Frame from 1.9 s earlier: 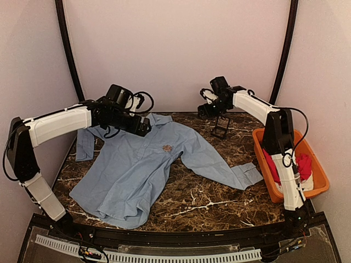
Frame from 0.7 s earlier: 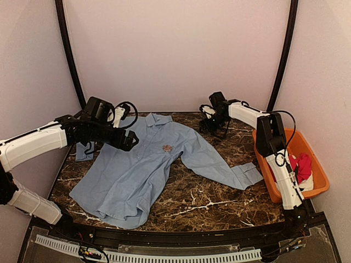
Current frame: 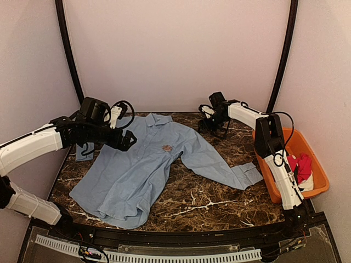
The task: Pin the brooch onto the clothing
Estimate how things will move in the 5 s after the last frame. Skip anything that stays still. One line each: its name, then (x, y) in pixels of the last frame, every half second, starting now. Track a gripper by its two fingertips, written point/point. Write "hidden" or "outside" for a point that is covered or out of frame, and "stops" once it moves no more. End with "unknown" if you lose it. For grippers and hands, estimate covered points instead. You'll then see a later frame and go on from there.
round brooch with white back: (202, 130) (202, 130) (203, 129) (174, 145) (175, 150) (176, 151) (179, 155) stops
robot's left gripper: (117, 133)/(136, 140) (116, 134)/(135, 141) (117, 133)/(136, 141) (141, 120)/(151, 136) (146, 109)/(154, 132) (130, 119)/(144, 135) (129, 119)/(144, 134) (129, 120)/(144, 134) (138, 124)/(151, 136) (161, 140)/(173, 143) (149, 131)/(161, 135)
robot's right gripper: (200, 131)/(211, 127) (200, 132)/(209, 128) (203, 132)/(209, 129) (197, 109)/(202, 108) (185, 117)/(191, 116) (174, 141)/(178, 140) (181, 158)/(186, 155) (180, 150)/(185, 144) (178, 143)/(183, 139) (180, 146)/(184, 145) (183, 151)/(184, 147)

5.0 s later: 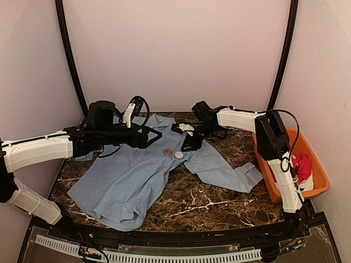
robot's left gripper: (149, 131)/(161, 135) (139, 138)/(153, 144) (137, 141)/(151, 147) (137, 142)/(151, 148) (137, 142)/(151, 148) (137, 142)/(151, 148) (142, 143)/(156, 148) stops
robot's right gripper: (183, 151)/(184, 147) (179, 156)/(179, 151) (179, 154)/(179, 151) (178, 153)/(178, 150) (178, 156)/(178, 153) (178, 154)/(178, 154) (177, 140)/(177, 140) (176, 154)/(179, 144) (177, 161)/(179, 148) (176, 161)/(178, 152) (178, 160)/(179, 152)

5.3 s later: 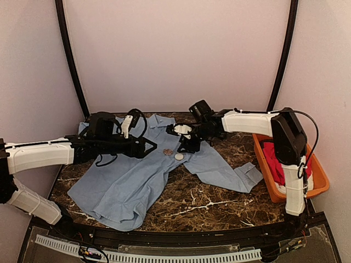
robot's left gripper: (142, 142)/(156, 146) (142, 138)/(156, 141) (142, 139)/(156, 142) (143, 140)/(157, 143) (143, 141)/(157, 144) (152, 150)/(165, 152) (162, 150)/(174, 151) (171, 156)/(183, 158) (176, 155)/(183, 155) (175, 164)/(178, 164) (177, 160)/(178, 160)
robot's right gripper: (179, 152)/(180, 142) (174, 155)/(177, 145) (176, 161)/(179, 151) (176, 160)/(178, 155) (176, 156)/(181, 149) (181, 149)/(186, 149) (181, 153)/(187, 154) stops

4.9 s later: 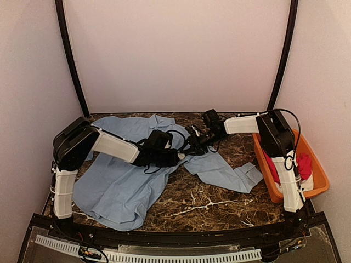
round brooch with white back: (181, 156) (180, 155) (180, 155) (179, 155) (180, 142) (180, 153) (181, 183) (184, 193) hidden hidden hidden
robot's left gripper: (178, 160)/(179, 160) (180, 159)/(181, 159) (180, 160)/(180, 160) (177, 162)/(180, 161) (160, 136)/(169, 135) (159, 133)/(167, 133) (165, 139)/(170, 140) (148, 151)/(154, 152) (130, 151)/(137, 153) (126, 153)/(133, 155) (125, 154)/(132, 155)
robot's right gripper: (181, 152)/(186, 154) (180, 151)/(185, 154) (180, 154)/(181, 155) (180, 153)/(181, 154) (181, 142)/(182, 142) (183, 136)/(183, 136) (181, 150)/(181, 149) (177, 183)/(179, 176) (172, 199)/(177, 181) stops

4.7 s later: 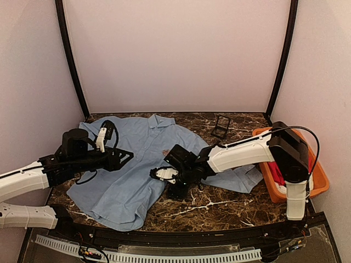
robot's left gripper: (125, 153)/(133, 155) (125, 154)/(132, 155) (125, 154)/(132, 156) (135, 128)/(146, 139) (132, 128)/(143, 146) (131, 134)/(143, 151) (130, 132)/(141, 150) (126, 126)/(138, 146) (127, 129)/(139, 149) (123, 127)/(135, 147) (122, 127)/(135, 147)
robot's right gripper: (169, 197)/(174, 182) (172, 196)/(176, 184) (174, 194)/(177, 186) (170, 169)/(174, 163) (190, 193)/(195, 181) (187, 201)/(193, 188) (184, 196)/(188, 188) (182, 195)/(188, 182) (179, 200)/(186, 188) (186, 203)/(192, 193) (184, 201)/(190, 190)

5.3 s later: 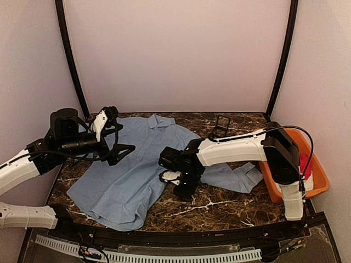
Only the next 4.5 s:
round brooch with white back: hidden hidden hidden (177, 146) (174, 145) (175, 151) stops
robot's left gripper: (122, 127)/(135, 147) (122, 127)/(135, 147) (125, 129)/(135, 153) (154, 137)/(153, 164) (166, 136)/(164, 154) (171, 141)/(170, 151) (172, 146)/(171, 152) (173, 148)/(172, 153) stops
robot's right gripper: (183, 200)/(188, 190) (183, 197)/(187, 188) (181, 175)/(186, 168) (174, 143)/(178, 140) (174, 147)/(176, 145) (175, 153)/(177, 151) stops

